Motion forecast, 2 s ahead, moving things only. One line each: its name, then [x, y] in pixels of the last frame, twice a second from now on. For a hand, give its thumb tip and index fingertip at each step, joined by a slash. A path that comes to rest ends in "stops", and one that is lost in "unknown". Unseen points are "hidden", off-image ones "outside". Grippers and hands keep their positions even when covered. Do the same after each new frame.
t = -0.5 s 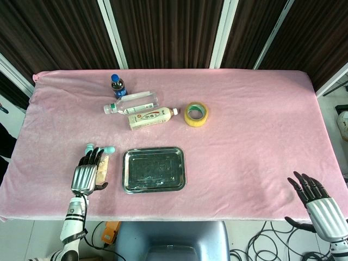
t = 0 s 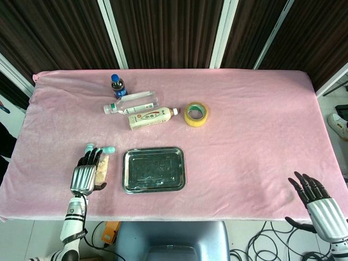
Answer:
beige wrapped food piece: [99, 170] [95, 166] [103, 160] [135, 162] [141, 167]
left robot hand: [105, 183]/[102, 150] [94, 176]/[91, 148] [100, 175]/[99, 148] [130, 170]/[129, 142] [106, 177]/[103, 147]

